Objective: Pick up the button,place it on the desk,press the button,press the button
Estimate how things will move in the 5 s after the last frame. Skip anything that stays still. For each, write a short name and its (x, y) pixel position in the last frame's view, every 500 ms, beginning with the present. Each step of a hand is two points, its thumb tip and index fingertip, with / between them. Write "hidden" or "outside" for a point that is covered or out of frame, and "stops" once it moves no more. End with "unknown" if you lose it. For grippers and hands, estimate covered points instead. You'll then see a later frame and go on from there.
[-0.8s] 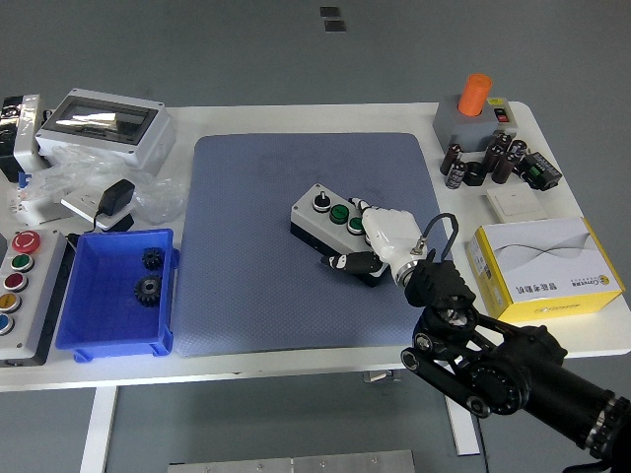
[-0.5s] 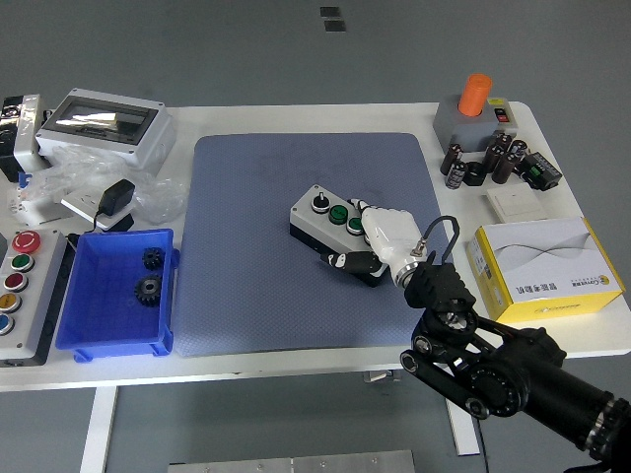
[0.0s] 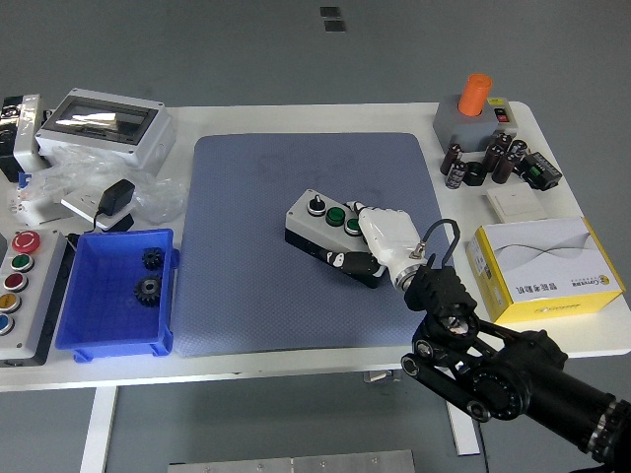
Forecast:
grey button box: (337, 238) (315, 218) (306, 249) (308, 253) stops
white five-fingered robot hand: (321, 254)/(346, 204) (297, 236)/(322, 182) (296, 274)/(298, 215) (298, 279)/(296, 219) (303, 283)/(299, 225) (310, 283)/(297, 221) (314, 256)/(300, 186) (334, 211)/(322, 127) (351, 230)/(333, 199) (346, 239)/(328, 221) (340, 241)/(321, 231)

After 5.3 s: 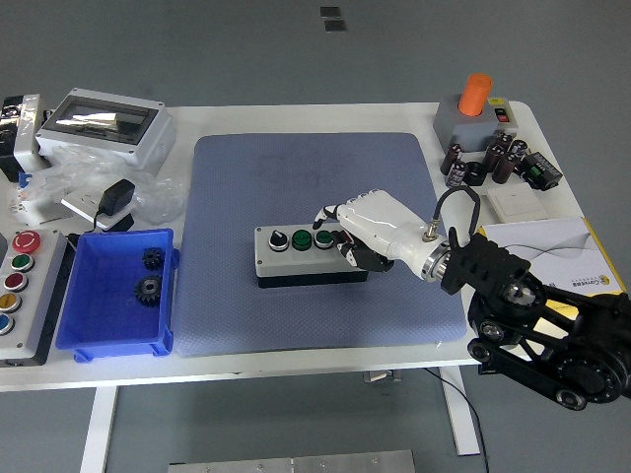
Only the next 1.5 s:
white five-fingered robot hand: (336, 236)/(315, 227) (335, 195)/(314, 182) (403, 183)/(434, 121) (456, 213)/(434, 170)

